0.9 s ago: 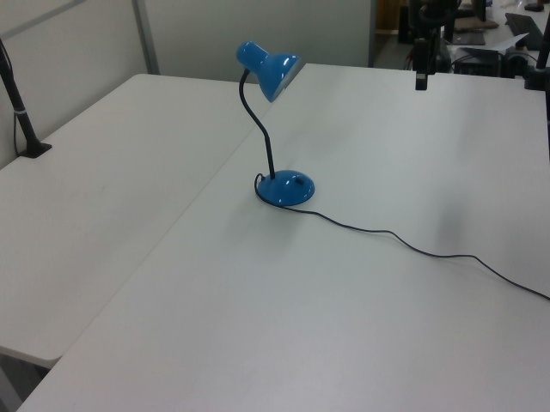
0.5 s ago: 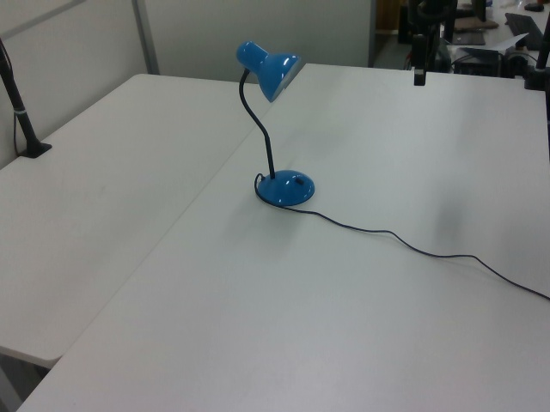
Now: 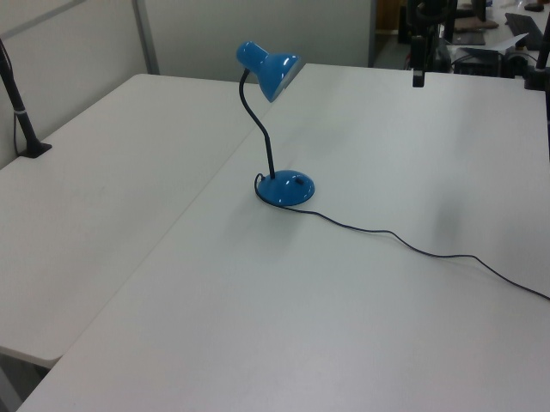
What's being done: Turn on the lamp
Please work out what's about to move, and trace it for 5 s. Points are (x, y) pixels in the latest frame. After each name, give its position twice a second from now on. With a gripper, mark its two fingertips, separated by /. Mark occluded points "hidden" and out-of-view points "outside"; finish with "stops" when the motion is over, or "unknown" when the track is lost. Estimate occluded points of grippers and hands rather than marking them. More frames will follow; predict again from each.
gripper: (427, 72)/(419, 86) (425, 77)/(419, 91) (422, 85)/(418, 96) (411, 93)/(410, 95) (366, 107)/(365, 109) (333, 132)/(333, 132) (306, 149)/(306, 149) (300, 170)/(300, 170) (295, 177)/(295, 177) (294, 176)/(294, 176) (295, 180)/(295, 180)

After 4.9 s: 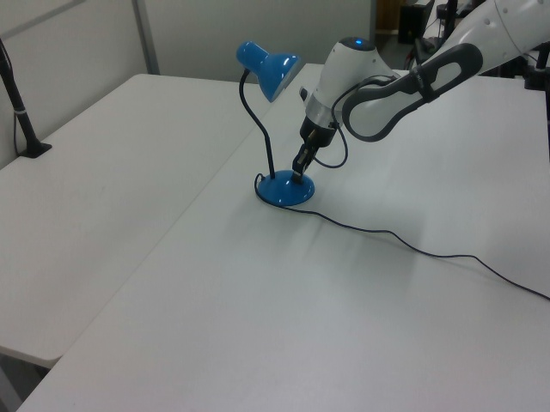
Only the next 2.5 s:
gripper: (295, 180)/(295, 180) (295, 181)/(295, 181) (293, 180)/(293, 180) (302, 155)/(302, 155) (366, 113)/(365, 114) (417, 85)/(405, 95)

